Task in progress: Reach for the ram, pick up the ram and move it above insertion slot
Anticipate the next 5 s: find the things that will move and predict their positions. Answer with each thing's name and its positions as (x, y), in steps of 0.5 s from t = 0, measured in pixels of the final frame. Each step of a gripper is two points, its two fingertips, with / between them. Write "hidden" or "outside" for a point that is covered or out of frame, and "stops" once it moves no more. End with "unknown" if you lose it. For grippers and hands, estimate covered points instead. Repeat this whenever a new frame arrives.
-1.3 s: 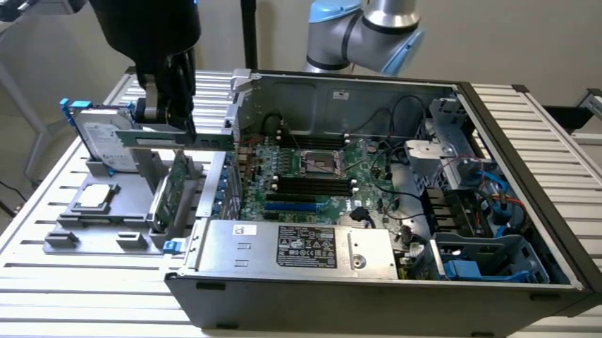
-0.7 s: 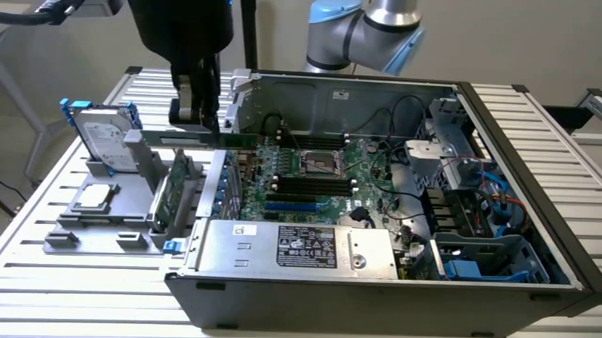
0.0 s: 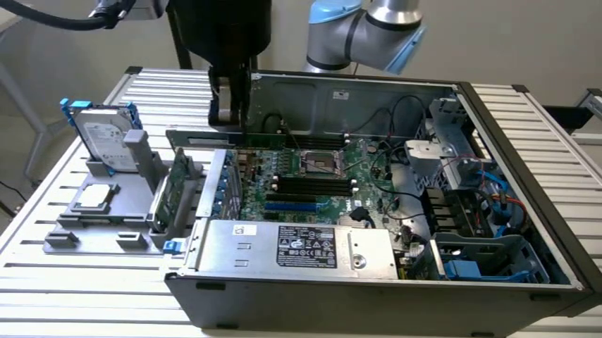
green RAM stick: (227, 140) (247, 139) (264, 136) (277, 129) (287, 122) (294, 115) (301, 109) (309, 107) (316, 105) (319, 105) (321, 105)
gripper: (241, 139)/(240, 141) (261, 140)/(261, 142) (279, 137)/(279, 139) (291, 131)/(292, 133) (300, 124)/(300, 125) (307, 116)/(308, 118) (314, 110)/(314, 112) (321, 106)/(321, 107) (328, 105)/(328, 106) (332, 105)/(332, 107) (334, 105)/(335, 106)

